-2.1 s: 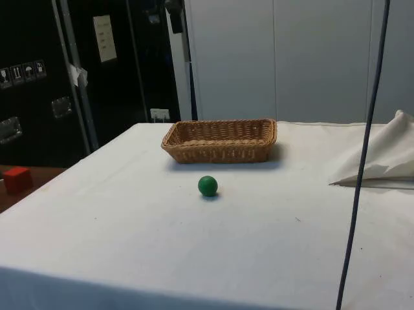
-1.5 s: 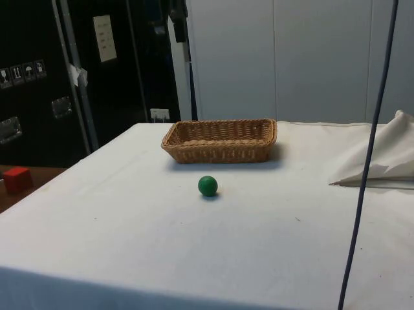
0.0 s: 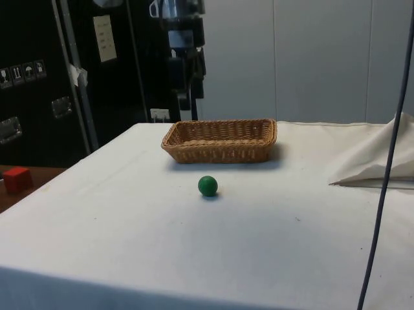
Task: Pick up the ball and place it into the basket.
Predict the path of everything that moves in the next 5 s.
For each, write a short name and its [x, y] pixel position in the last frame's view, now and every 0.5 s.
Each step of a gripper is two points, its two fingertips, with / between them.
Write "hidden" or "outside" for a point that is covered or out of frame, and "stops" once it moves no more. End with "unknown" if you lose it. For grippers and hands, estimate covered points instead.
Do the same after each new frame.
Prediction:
green ball: [208, 186] [208, 186] [208, 186] [208, 186] [208, 186] [208, 186] [208, 183] [208, 179] [206, 168] [202, 145] [198, 122]
black robot gripper: [185, 108]/[199, 96] [190, 128]/[204, 115] [195, 148]/[210, 134] [199, 167]/[214, 152] [200, 181]/[215, 163] [201, 189]/[216, 170] [202, 190]/[215, 173] [204, 187]/[213, 174] [203, 176]/[210, 165] [198, 153]/[206, 143] [194, 130]/[202, 120]

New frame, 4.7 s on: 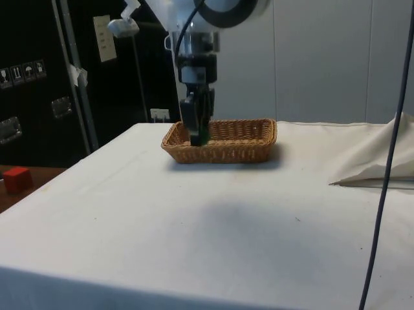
green ball: [200, 136] [196, 113] [188, 106] [185, 104] [186, 106] [187, 114] [188, 123] [189, 133] [194, 141] [194, 145] [189, 146]
black robot gripper: [196, 143]/[204, 134] [192, 120]/[200, 112] [184, 112]/[193, 103] [180, 110]/[189, 102] [181, 112]/[191, 104] [182, 119]/[192, 112] [183, 128]/[194, 121] [184, 139]/[194, 131] [182, 142]/[197, 132] [177, 135]/[194, 124] [171, 124]/[188, 113]

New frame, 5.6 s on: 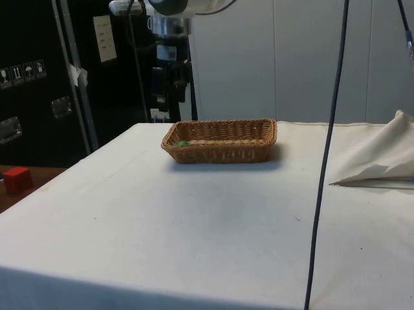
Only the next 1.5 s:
black robot gripper: [164, 110]/[181, 100] [152, 107]/[171, 97] [146, 110]/[164, 99] [153, 110]/[169, 99]

